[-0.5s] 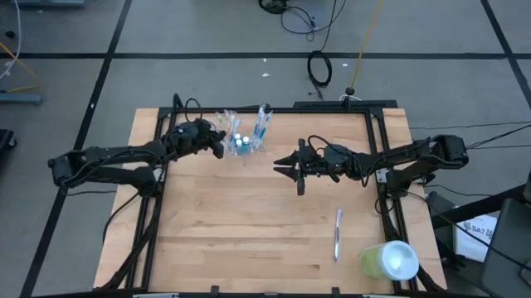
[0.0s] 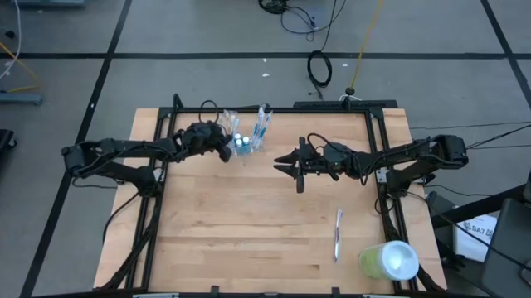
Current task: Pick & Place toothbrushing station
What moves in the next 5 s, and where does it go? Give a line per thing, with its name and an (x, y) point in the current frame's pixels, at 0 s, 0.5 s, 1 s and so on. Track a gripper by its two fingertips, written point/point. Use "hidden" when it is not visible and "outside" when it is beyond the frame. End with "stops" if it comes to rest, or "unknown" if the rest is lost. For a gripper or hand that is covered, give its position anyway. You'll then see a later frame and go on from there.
robot's left gripper: (230, 137)/(232, 138) (228, 137)/(233, 143) (220, 132)/(226, 139) (211, 128)/(216, 133) (213, 129)/(217, 133) (216, 133)/(219, 137) stops
robot's right gripper: (274, 165)/(275, 160) (277, 172)/(277, 166) (276, 171)/(277, 166) (275, 180)/(275, 172) (276, 207)/(277, 200) (322, 223)/(327, 220) (336, 225)/(343, 223) (326, 226)/(331, 223) (336, 222)/(342, 220) (328, 224)/(334, 222) (327, 221)/(332, 218)

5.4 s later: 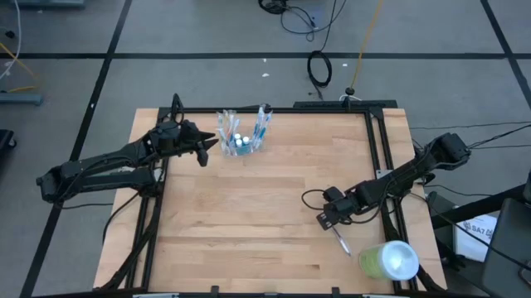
wrapped purple toothbrush: (336, 235) (313, 220) (298, 183) (281, 149) (267, 135) (261, 130) stops
robot's left gripper: (216, 135)/(219, 140) (216, 135)/(219, 140) (215, 135)/(219, 140) (216, 132)/(219, 137) (212, 123)/(216, 128) (212, 126)/(216, 131) (212, 127)/(216, 132) (212, 128)/(215, 133) (199, 134)/(202, 139) (201, 146)/(201, 147) (206, 154)/(206, 154)
robot's right gripper: (327, 220)/(330, 218) (317, 213)/(318, 213) (278, 170)/(278, 169) (277, 130)/(277, 130) (256, 116)/(256, 116) (257, 119)/(257, 119) (258, 125)/(259, 125) (259, 130)/(262, 125) (289, 136)/(291, 130) (320, 152)/(320, 152) (330, 158)/(330, 158)

